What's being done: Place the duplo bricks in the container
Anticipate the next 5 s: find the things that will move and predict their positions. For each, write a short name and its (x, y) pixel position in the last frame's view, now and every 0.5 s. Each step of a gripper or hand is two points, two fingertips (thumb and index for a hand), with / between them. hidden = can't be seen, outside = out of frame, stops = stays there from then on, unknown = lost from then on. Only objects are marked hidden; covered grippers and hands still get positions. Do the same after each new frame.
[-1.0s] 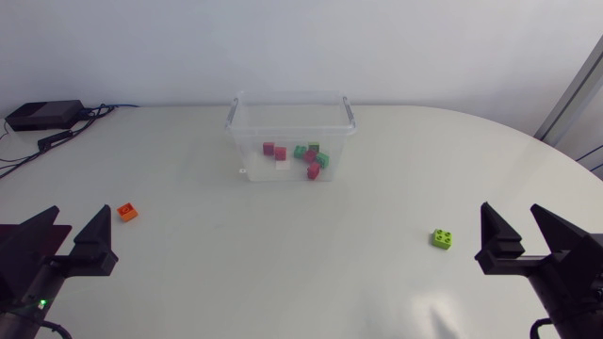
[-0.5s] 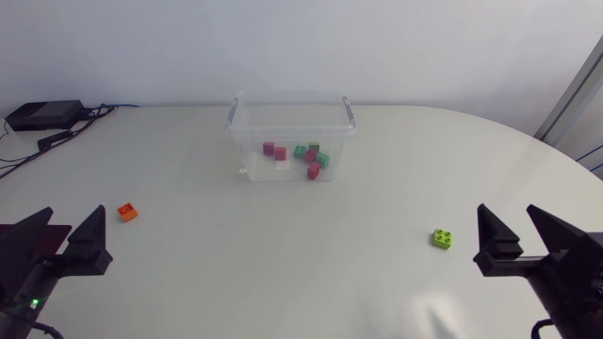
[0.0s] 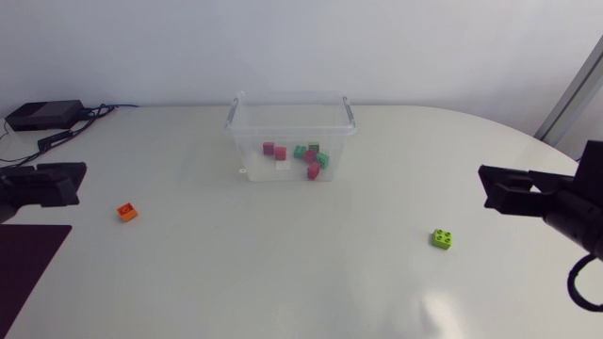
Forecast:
orange duplo brick: (127, 212) (127, 212) (128, 212) (149, 235) (159, 251) (160, 253) (160, 253) (163, 254) (167, 239) (178, 191) (202, 137)
lime green duplo brick: (442, 239) (442, 239) (442, 239) (442, 239) (442, 239) (428, 225) (400, 172) (375, 128) (351, 112) (335, 117) (329, 138)
human hand: outside outside (68, 258)/(73, 263) (74, 284)/(79, 289) outside outside outside outside outside outside outside
robot's left gripper: (39, 175)/(93, 172) (67, 157)/(107, 166) (106, 188)/(132, 205) (116, 211)/(136, 228) (122, 223)/(138, 242) (125, 239)/(138, 266) (144, 239)/(156, 268) (154, 250)/(165, 271) (165, 255)/(170, 264) (169, 191)/(176, 199) (191, 106)/(202, 112)
robot's right gripper: (472, 173)/(522, 179) (457, 185)/(505, 196) (446, 210)/(491, 226) (430, 231)/(470, 244) (430, 238)/(451, 244) (421, 227)/(435, 230) (389, 168)/(403, 170) (365, 126)/(380, 128) (341, 107)/(355, 108) (323, 101)/(336, 101) (317, 100)/(355, 98)

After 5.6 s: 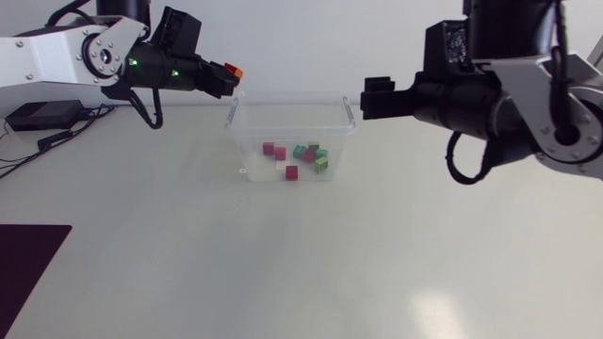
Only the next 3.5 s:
orange duplo brick: (232, 73) (253, 91) (262, 114) (262, 141) (262, 168) (262, 173) stops
robot's left gripper: (229, 82)/(240, 87) (249, 78)/(261, 82) (238, 83)/(268, 94) (186, 71)/(225, 82) (113, 85)/(163, 99) (58, 121)/(119, 140) (51, 166)/(114, 181) (73, 203)/(128, 209)
robot's right gripper: (361, 98)/(410, 95) (399, 132)/(452, 127) (426, 143)/(482, 137) (475, 167)/(537, 158) (505, 181)/(572, 174) (522, 196)/(592, 191) (496, 204)/(560, 200) (474, 209)/(529, 208)

